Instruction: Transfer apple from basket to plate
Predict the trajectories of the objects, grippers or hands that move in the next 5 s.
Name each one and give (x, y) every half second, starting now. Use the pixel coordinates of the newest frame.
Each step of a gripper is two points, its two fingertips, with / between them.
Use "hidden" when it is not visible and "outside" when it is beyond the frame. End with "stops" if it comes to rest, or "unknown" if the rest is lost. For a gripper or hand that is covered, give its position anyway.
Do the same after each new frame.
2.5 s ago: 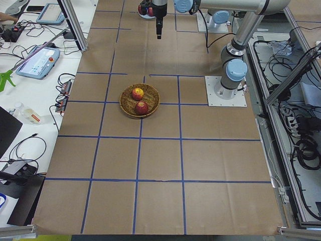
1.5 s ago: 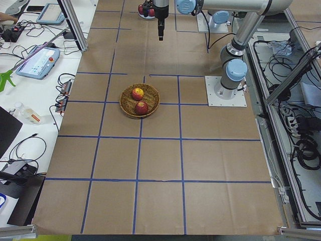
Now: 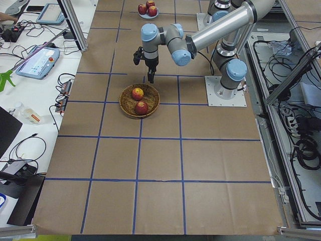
red-yellow apple: (138, 94) (138, 94) (138, 94) (138, 94) (138, 89) (139, 77) (139, 66) (144, 53) (144, 50) (143, 48) (142, 46)
left gripper: (151, 83)/(151, 76) (137, 92)/(139, 84) (136, 94)/(138, 87) (136, 97)/(138, 90) (136, 93)/(138, 86) (137, 81)/(139, 75) (138, 69)/(139, 63) (143, 56)/(144, 51) (143, 53)/(144, 48) (142, 51)/(143, 46) (141, 49)/(142, 44)

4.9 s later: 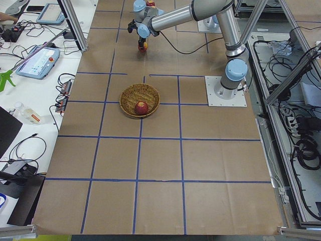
left gripper: (141, 49)/(142, 44) (141, 47)/(142, 42) (139, 44)/(140, 38) (135, 40)/(136, 35) (134, 44)/(136, 39) (133, 48)/(135, 42) (132, 50)/(134, 44) stops
right gripper: outside outside outside outside outside (137, 34)/(138, 29) (138, 38)/(139, 33) (140, 45)/(141, 40) (140, 48)/(142, 43) (140, 48)/(142, 43) outside

